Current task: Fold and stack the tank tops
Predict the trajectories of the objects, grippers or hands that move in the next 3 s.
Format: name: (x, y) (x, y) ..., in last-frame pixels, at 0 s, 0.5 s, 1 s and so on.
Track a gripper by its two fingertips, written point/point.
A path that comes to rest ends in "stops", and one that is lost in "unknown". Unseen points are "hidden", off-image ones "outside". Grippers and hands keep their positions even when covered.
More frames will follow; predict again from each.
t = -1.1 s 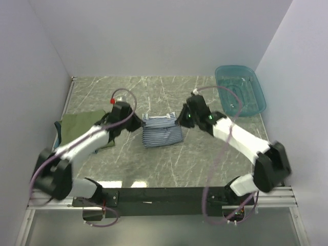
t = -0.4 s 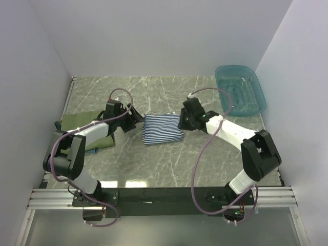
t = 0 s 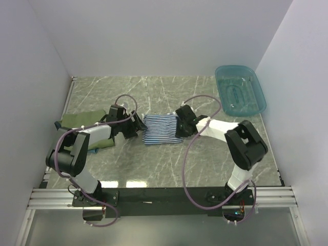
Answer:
blue and white striped tank top: (162, 129) (160, 127) (151, 126) (117, 127) (92, 132) (92, 133) (89, 131)
robot's left gripper: (138, 134)/(147, 128) (144, 131)/(152, 128) (136, 128)/(136, 128) (105, 119)/(105, 119) (71, 132)/(80, 127) (75, 121)/(91, 110) (137, 130)/(154, 129)
robot's right gripper: (176, 135)/(177, 135) (174, 132)/(175, 132) (172, 129)/(179, 130) (170, 119)/(177, 120) (169, 120)/(176, 121) (172, 124)/(182, 125) (185, 127)/(199, 129)

